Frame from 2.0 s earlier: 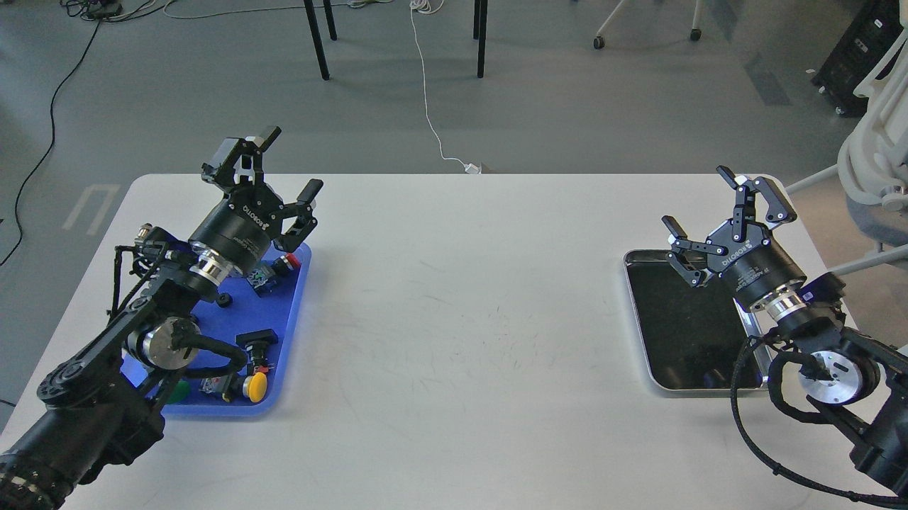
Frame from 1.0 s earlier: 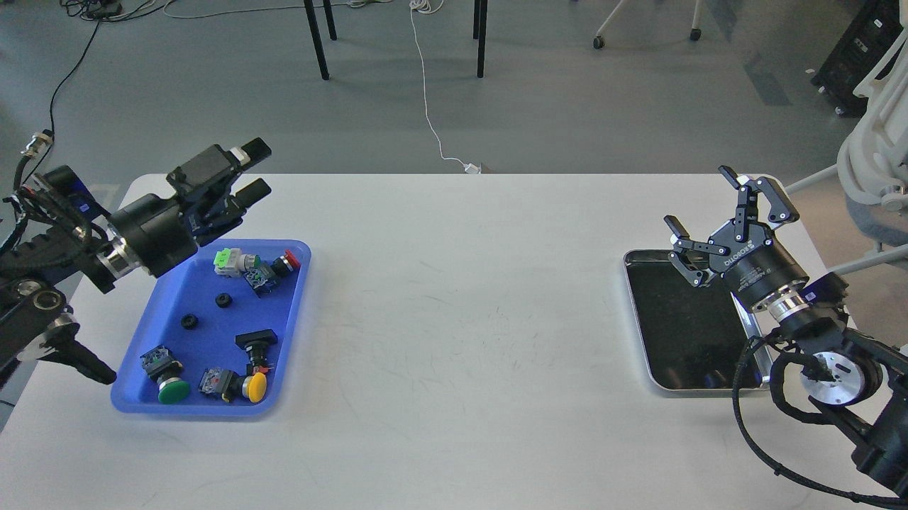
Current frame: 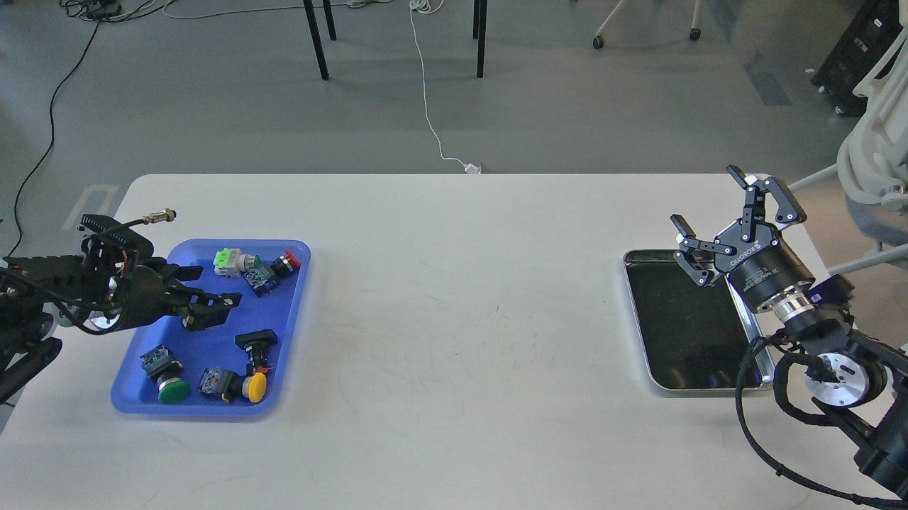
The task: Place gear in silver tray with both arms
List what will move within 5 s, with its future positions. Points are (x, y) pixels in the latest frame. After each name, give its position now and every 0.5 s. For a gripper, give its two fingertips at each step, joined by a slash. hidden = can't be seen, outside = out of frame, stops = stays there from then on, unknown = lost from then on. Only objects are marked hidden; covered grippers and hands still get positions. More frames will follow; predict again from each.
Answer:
small black gear: (224, 300) (224, 300) (224, 300) (212, 281) (255, 204) (488, 285) (502, 316) (501, 333) (491, 340) stops
robot's left gripper: (239, 297)/(205, 275) (239, 306)/(207, 287) (231, 301)/(221, 296) (216, 281)/(207, 276) (280, 204)/(273, 196) (495, 287)/(491, 276) (526, 325)/(522, 313) (504, 338)/(500, 326) (499, 351)/(489, 324) (536, 331)/(512, 290) (439, 158)/(429, 194)
robot's right gripper: (729, 169)/(676, 214) (730, 171)/(677, 216) (733, 172)/(680, 216) (737, 169)/(683, 213) (734, 170)/(680, 214) (750, 119)/(692, 168) (702, 19)/(650, 85) (661, 19)/(618, 87) (664, 33)/(623, 98) (714, 43)/(665, 105) (775, 139)/(713, 186)

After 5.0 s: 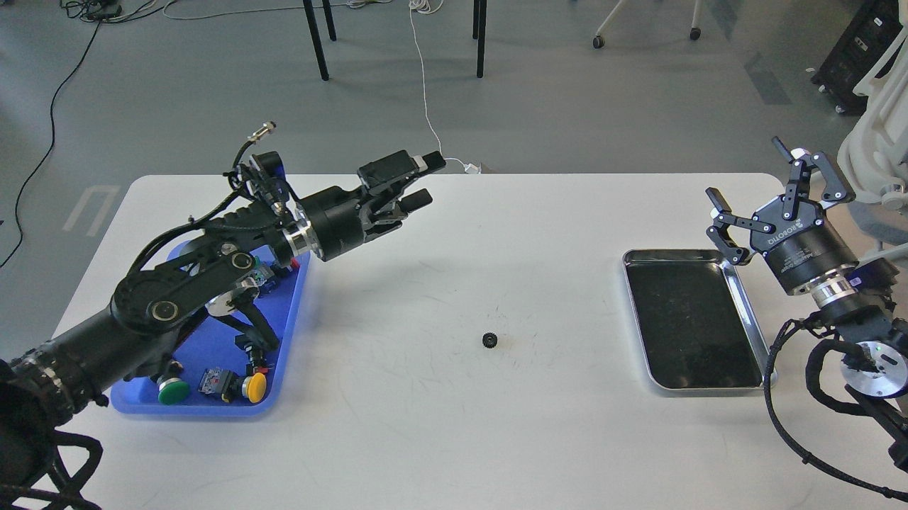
small black gear: (490, 340) (490, 340) (490, 340) (490, 340) (490, 340) (490, 340) (490, 340) (490, 340) (495, 335) (523, 308) (691, 266)
robot's left gripper: (432, 154)/(425, 193) (274, 118)/(313, 165) (238, 119)/(284, 167) (238, 119)/(284, 167) (240, 114)/(287, 163) stops
robot's right gripper: (775, 141)/(713, 187) (768, 177)/(707, 219) (754, 177)/(697, 221) (625, 130)/(623, 177) (532, 286)/(565, 255) (492, 340)/(508, 300) (478, 362)/(490, 328) (483, 357)/(494, 328) (487, 347)/(490, 339) (528, 309)/(531, 302) (694, 270)/(698, 263)

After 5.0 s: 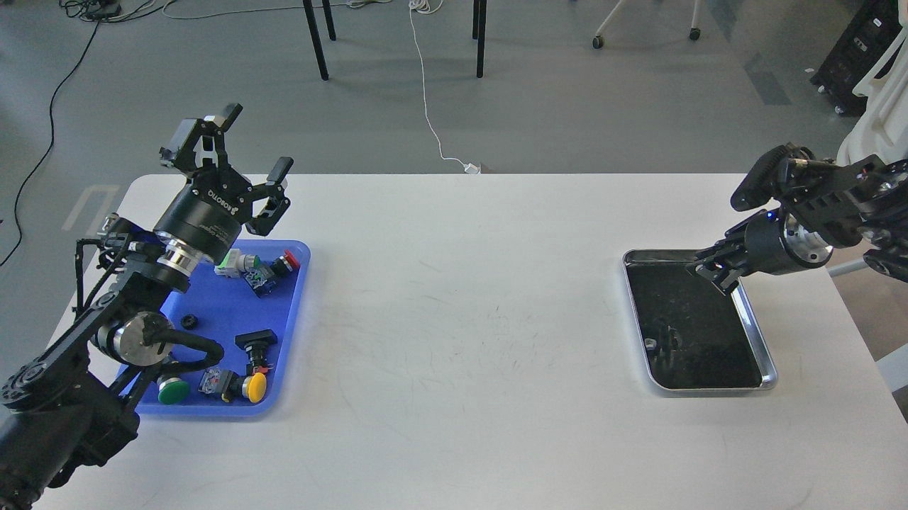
small black gear: (695, 265) (698, 297) (680, 305) stops
robot's left gripper: (236, 110)/(286, 158) (242, 113)/(291, 161) (238, 112)/(287, 160) (236, 111)/(285, 159) (243, 110)/(293, 158) (252, 117)/(300, 165) (257, 120)/(305, 168) (258, 124)/(306, 171) (282, 132)/(312, 180) (348, 217)/(323, 224) (206, 292)/(164, 267)
robot's right gripper: (696, 271)/(700, 265) (702, 298)/(709, 291) (676, 312)/(698, 290) (652, 262)/(690, 241) (646, 110)/(648, 155) (652, 126)/(624, 179) (652, 139)/(622, 191) (649, 149)/(619, 199) (652, 149)/(620, 199) (650, 158)/(618, 207) (650, 165)/(617, 214)

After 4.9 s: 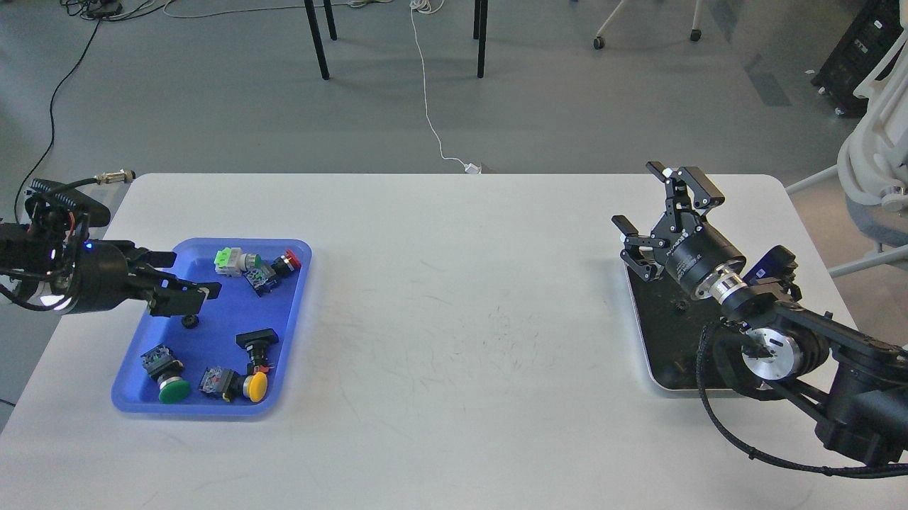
small black gear: (189, 322) (189, 322) (190, 322) (197, 311) (240, 265) (407, 298) (529, 339) (514, 354) (506, 354) stops
robot's left gripper: (223, 285)/(181, 261) (205, 315)/(170, 295) (208, 324)/(180, 309) (199, 321)/(191, 317) (240, 214)/(232, 208) (433, 265)/(428, 256) (539, 345)/(534, 335) (520, 358)/(511, 339) (524, 350)/(500, 307) (400, 104)/(398, 146) (242, 89)/(284, 140)
robot's right gripper: (650, 164)/(618, 214) (650, 166)/(617, 215) (650, 168)/(618, 217) (653, 170)/(620, 219) (658, 164)/(625, 213) (637, 26)/(603, 90) (616, 8)/(584, 73) (621, 17)/(590, 81) (646, 24)/(613, 88) (612, 162)/(615, 207) (535, 319)/(568, 294)

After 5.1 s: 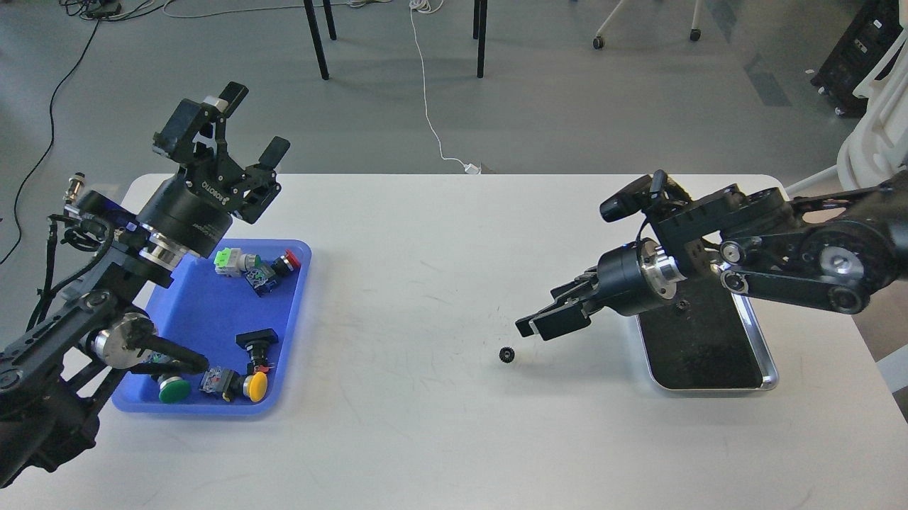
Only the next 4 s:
small black gear: (505, 354) (505, 354) (505, 354) (529, 351) (603, 340) (676, 330) (701, 337) stops
robot's left gripper: (237, 89)/(280, 139) (236, 89)/(280, 139) (238, 90)/(281, 141) (239, 91)/(282, 141) (243, 93)/(286, 143) (251, 93)/(295, 143) (258, 95)/(301, 145) (259, 97)/(301, 146) (277, 129)/(318, 174)
robot's right gripper: (521, 332)/(552, 302) (492, 365)/(510, 325) (497, 373)/(509, 345) (505, 361)/(508, 354) (517, 318)/(520, 312) (675, 303)/(680, 296) (693, 348)/(714, 325) (641, 266)/(678, 245) (629, 132)/(619, 182)

